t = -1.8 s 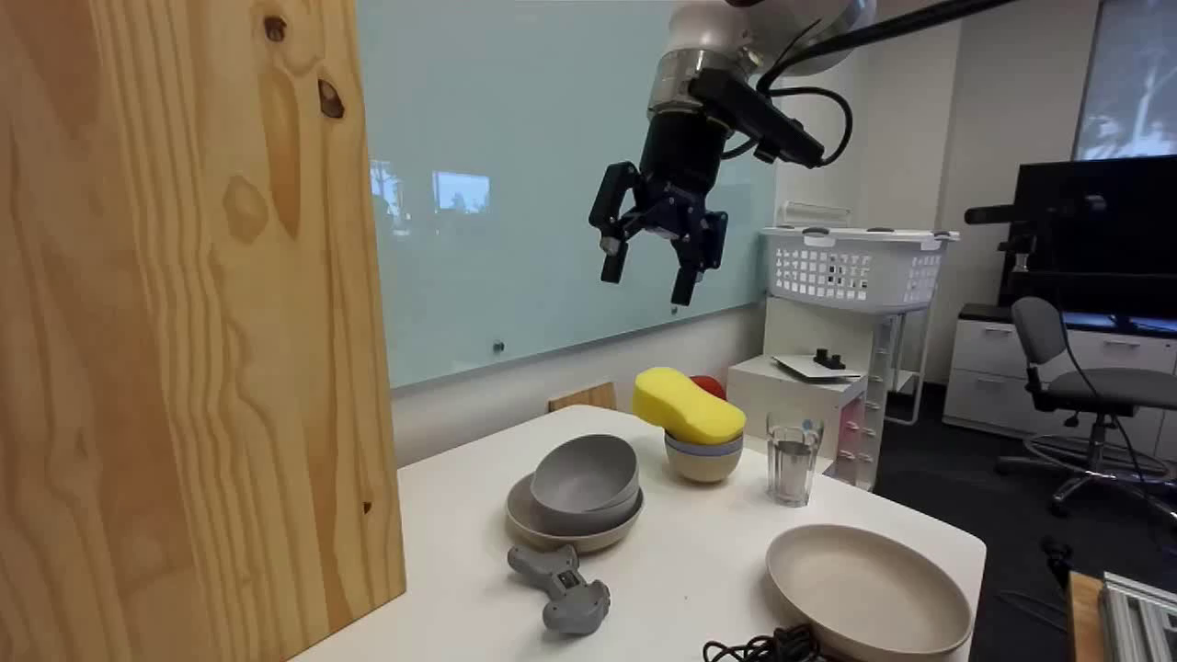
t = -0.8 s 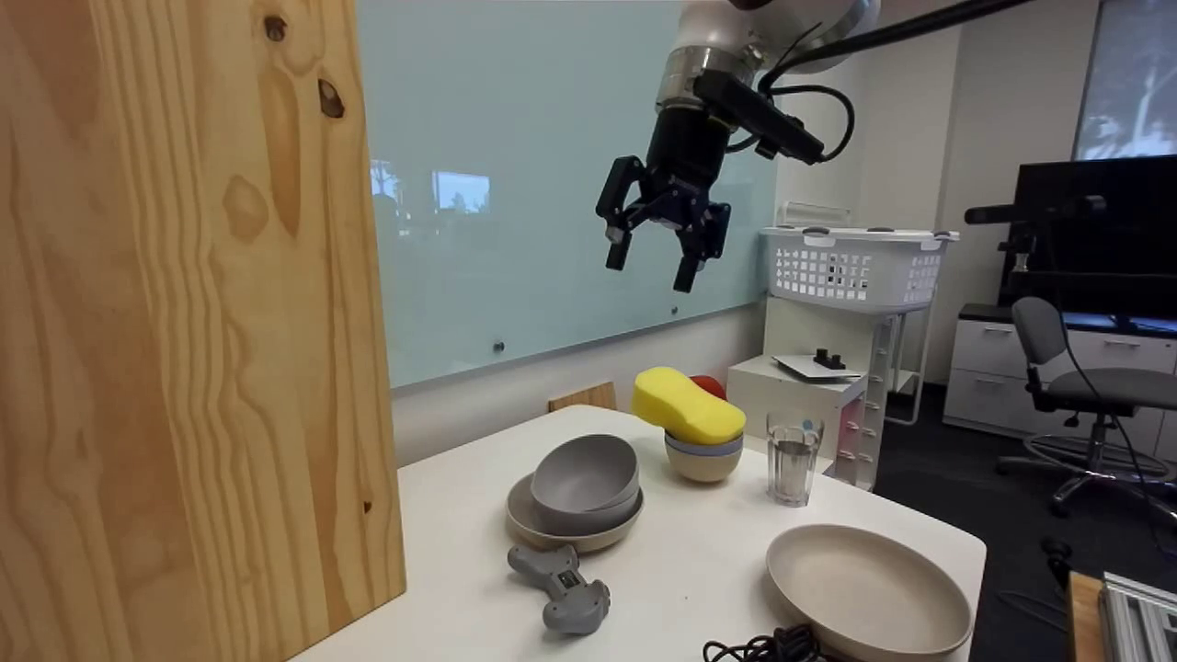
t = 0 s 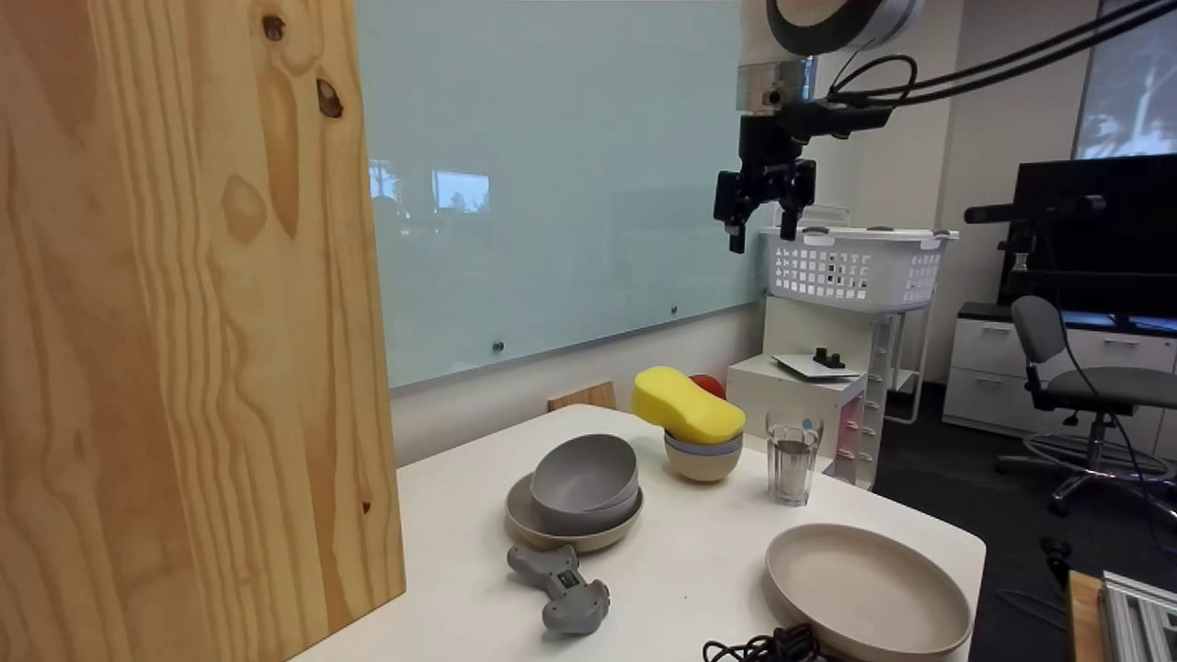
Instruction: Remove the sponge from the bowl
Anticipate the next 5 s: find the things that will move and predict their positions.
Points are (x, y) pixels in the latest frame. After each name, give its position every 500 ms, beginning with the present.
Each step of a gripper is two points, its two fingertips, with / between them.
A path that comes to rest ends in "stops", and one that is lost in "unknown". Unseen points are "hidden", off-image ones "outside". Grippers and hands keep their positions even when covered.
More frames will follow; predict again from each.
gripper: (784, 239)/(738, 251) (785, 236)/(743, 251) (763, 249)/(726, 262) (747, 302)/(711, 311) (741, 339)/(708, 350) (727, 346)/(693, 356) (715, 340)/(681, 350) (715, 340)/(681, 350) (721, 354)/(687, 364) (728, 373)/(697, 386) (721, 389)/(695, 408)

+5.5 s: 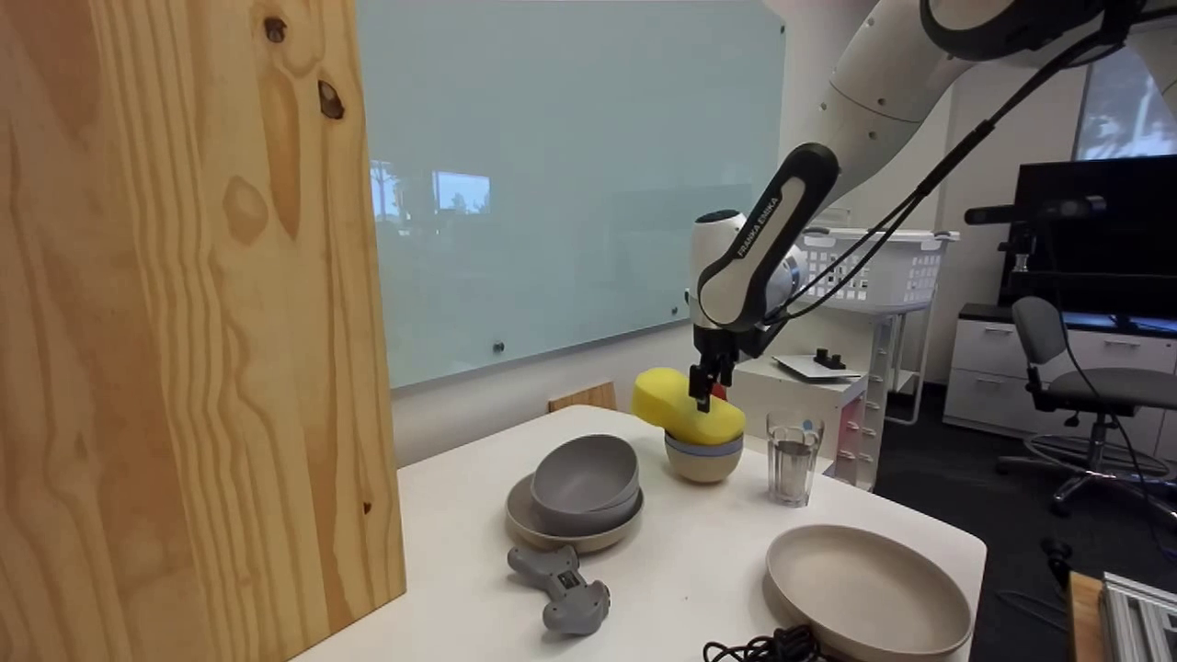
gripper: (724, 384)/(704, 409) (698, 388)/(675, 410) (688, 386)/(665, 408) (676, 386)/(653, 410) (671, 377)/(648, 404) (672, 363)/(648, 392) (666, 367)/(641, 395) (672, 380)/(646, 407) (677, 393)/(656, 414) (674, 402)/(666, 410) (671, 401)/(668, 404)

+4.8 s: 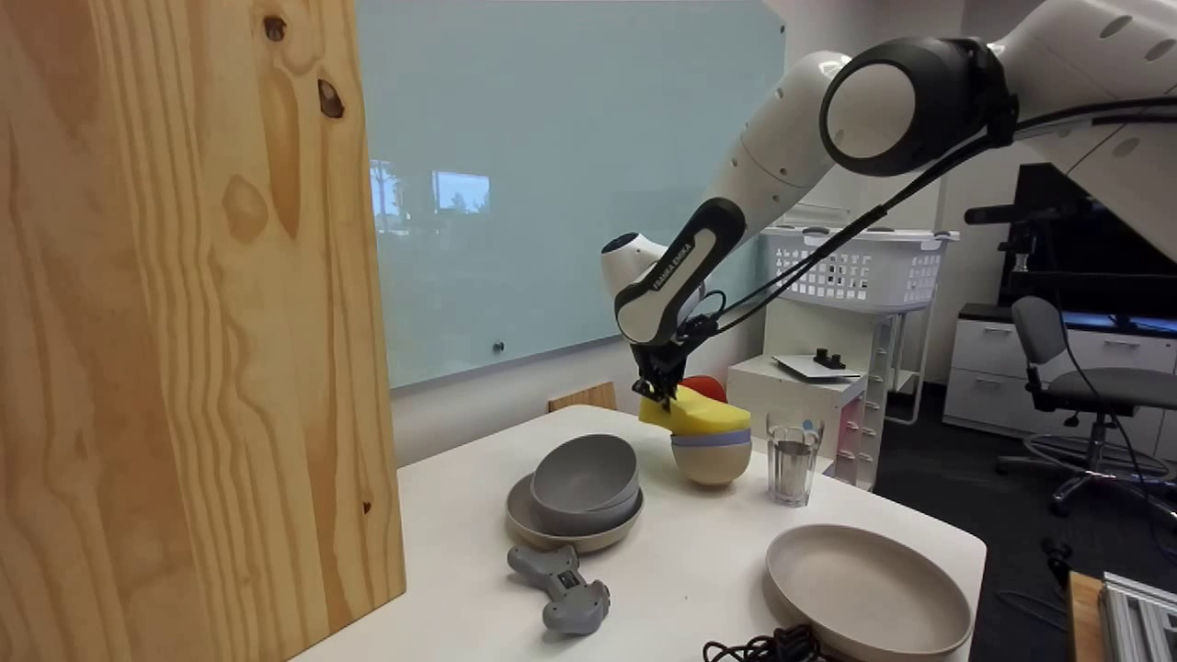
yellow sponge: (695, 410) (684, 399) (664, 371) (605, 353) (609, 369) (619, 388) (633, 406) (649, 423) (672, 438) (694, 454) (709, 467)
gripper: (672, 404)/(668, 408) (662, 381)/(659, 383) (643, 355)/(641, 358) (586, 334)/(584, 336) (591, 343)/(588, 344) (605, 366)/(603, 367) (619, 382)/(616, 383) (643, 399)/(640, 398) (665, 402)/(663, 401) (677, 423)/(675, 422) (709, 442)/(707, 440)

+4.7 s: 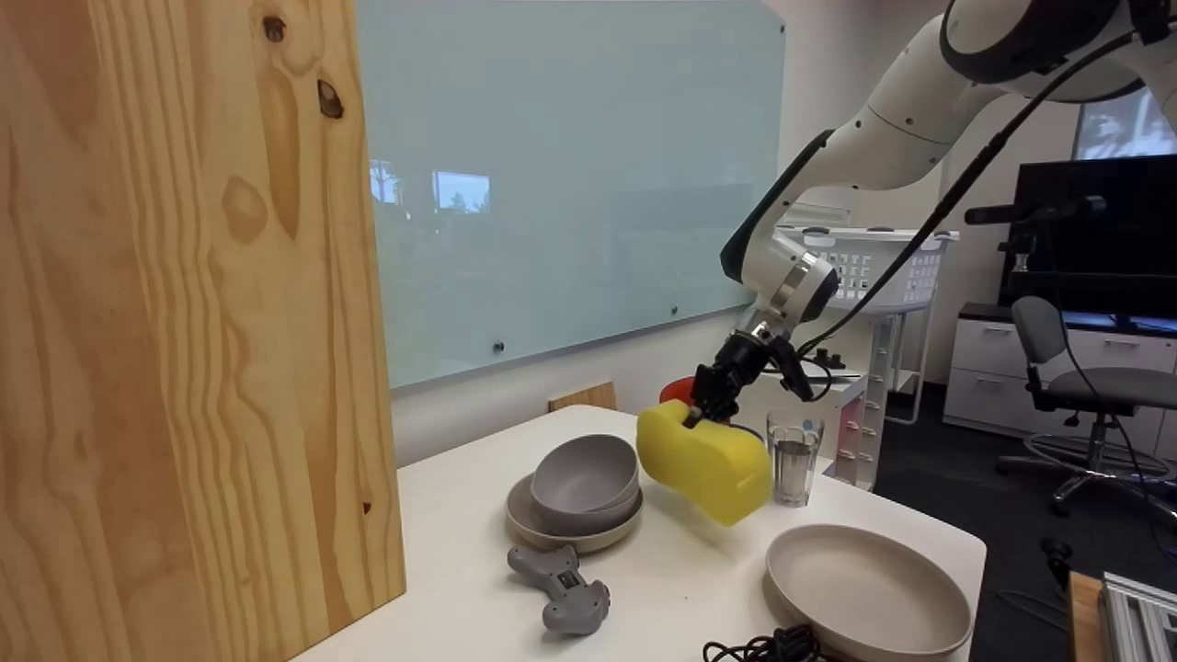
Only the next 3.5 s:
yellow sponge: (704, 462) (714, 471) (713, 487) stops
gripper: (691, 436)/(689, 434) (715, 443)/(714, 441) (718, 448)/(708, 437) (710, 437)/(695, 417) (687, 389)/(667, 384) (674, 345)/(649, 354) (687, 329)/(659, 343) (678, 319)/(647, 333)

